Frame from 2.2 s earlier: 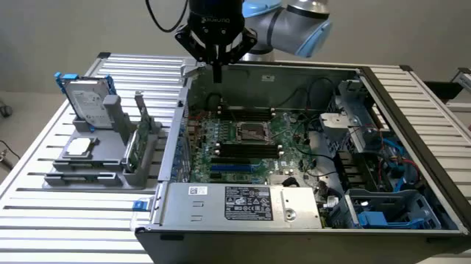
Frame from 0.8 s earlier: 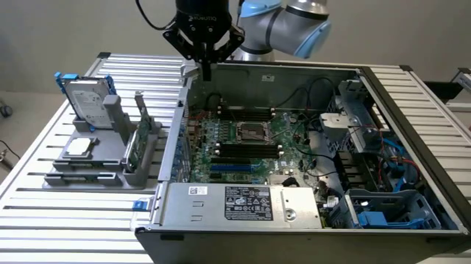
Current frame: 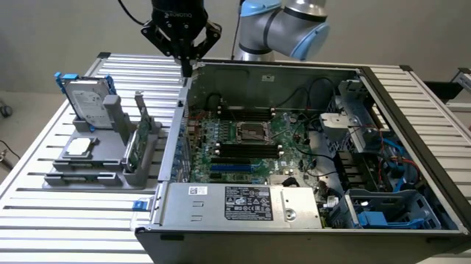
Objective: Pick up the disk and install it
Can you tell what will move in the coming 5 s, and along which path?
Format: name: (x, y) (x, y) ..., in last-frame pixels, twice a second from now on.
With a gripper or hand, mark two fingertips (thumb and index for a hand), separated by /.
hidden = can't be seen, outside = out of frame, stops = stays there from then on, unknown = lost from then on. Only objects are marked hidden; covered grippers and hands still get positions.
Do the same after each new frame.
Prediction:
gripper: (191, 78)/(190, 78) (179, 76)/(179, 76) (168, 74)/(168, 74) (159, 73)/(158, 73) (151, 71)/(150, 71) (141, 70)/(141, 70) (130, 69)/(130, 69) (120, 68)/(120, 68) (109, 68)/(109, 68) (98, 68)/(98, 68) (88, 69)/(88, 69)

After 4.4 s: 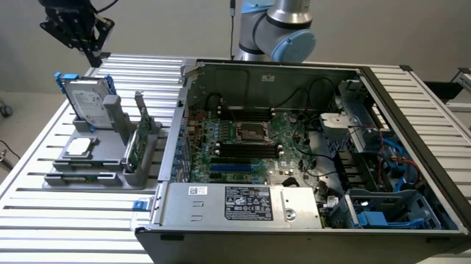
gripper: (100, 68)/(100, 68) (90, 68)/(90, 68) (80, 69)/(80, 69) (70, 68)/(70, 68) stops

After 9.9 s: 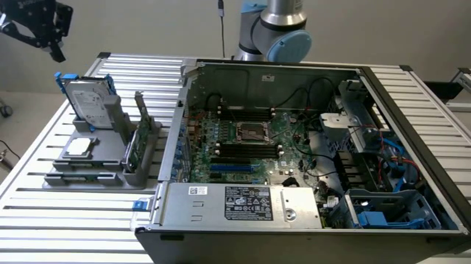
gripper: (62, 63)/(62, 63) (61, 62)/(61, 62) (61, 61)/(61, 61) (61, 61)/(60, 61) (61, 62)/(61, 62) (62, 64)/(62, 64) (64, 67)/(63, 67) (65, 66)/(64, 68) (69, 65)/(63, 74) (72, 66)/(64, 78) (73, 70)/(66, 82)

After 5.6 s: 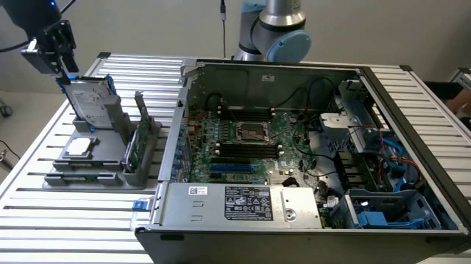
human hand on the left: outside outside outside outside outside outside outside outside outside (420, 45)/(416, 49) (390, 44)/(385, 48)
gripper: (76, 74)/(69, 86) (77, 77)/(71, 89) (79, 80)/(72, 93) (81, 83)/(74, 96) (82, 86)/(75, 99) stops

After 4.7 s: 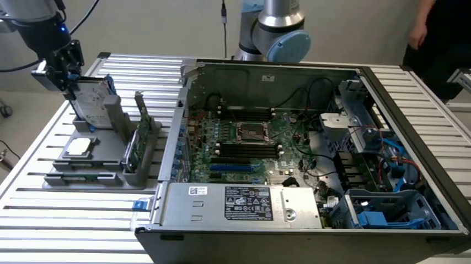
human hand on the left: (420, 45)/(416, 49) (369, 43)/(365, 48) (319, 42)/(314, 47) (268, 41)/(263, 46) (217, 39)/(212, 44) outside outside outside outside outside outside
human hand on the right: outside outside outside outside (227, 54)/(230, 59) (178, 57)/(181, 63) (111, 62)/(116, 69) outside outside outside outside

